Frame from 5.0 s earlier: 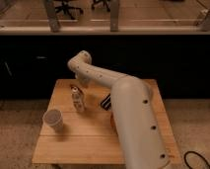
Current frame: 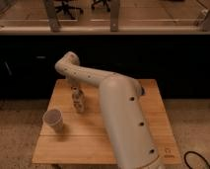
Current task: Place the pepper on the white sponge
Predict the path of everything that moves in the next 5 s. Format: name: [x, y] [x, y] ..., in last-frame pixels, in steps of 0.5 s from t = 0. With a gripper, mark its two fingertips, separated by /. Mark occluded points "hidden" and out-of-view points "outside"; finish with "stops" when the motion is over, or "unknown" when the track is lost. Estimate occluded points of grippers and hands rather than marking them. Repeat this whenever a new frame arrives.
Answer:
robot's right gripper: [79, 88]/[75, 88] [78, 87]/[76, 87] [78, 87]/[76, 87] [78, 87]/[76, 87] [78, 86]/[76, 86] [79, 86]/[76, 86] [78, 86]/[76, 86] [79, 86]/[76, 86] [80, 86]/[76, 86] [80, 85]/[76, 86] [85, 85]/[72, 85]

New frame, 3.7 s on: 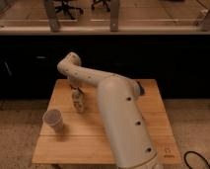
robot's right gripper: [80, 86]/[76, 86] [80, 86]/[76, 86] [81, 86]/[75, 86] [87, 85]/[70, 85] [88, 87]/[69, 86] [87, 88]/[69, 87] [86, 90]/[68, 89] [86, 90]/[69, 90] [82, 91]/[73, 90] [78, 90]/[77, 90] [78, 90]/[77, 89]

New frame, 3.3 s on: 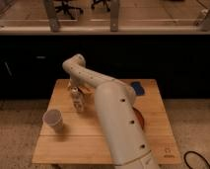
dark red chili pepper: [77, 90] [77, 90] [78, 90] [79, 90] [79, 89] [81, 86] [84, 84] [88, 82] [92, 81] [95, 81] [98, 80]
robot's right gripper: [87, 90]/[69, 89] [84, 91]/[71, 90] [79, 90]/[77, 90] [78, 90]/[77, 90] [78, 89]/[77, 89] [79, 85]/[78, 85] [83, 81]/[81, 81] [87, 79]/[86, 79] [91, 78]/[90, 77] [95, 78]/[94, 77] [98, 78]/[97, 77]

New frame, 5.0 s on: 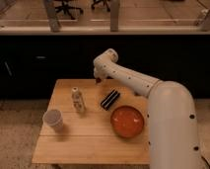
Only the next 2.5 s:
dark red chili pepper: [98, 80] [100, 80] [102, 80] [105, 80] [107, 80] [109, 80]
robot's right gripper: [98, 78]/[97, 77] [100, 77]/[99, 77] [103, 77]/[102, 77] [105, 77]/[104, 77] [108, 77]/[107, 77] [110, 77]/[109, 76]

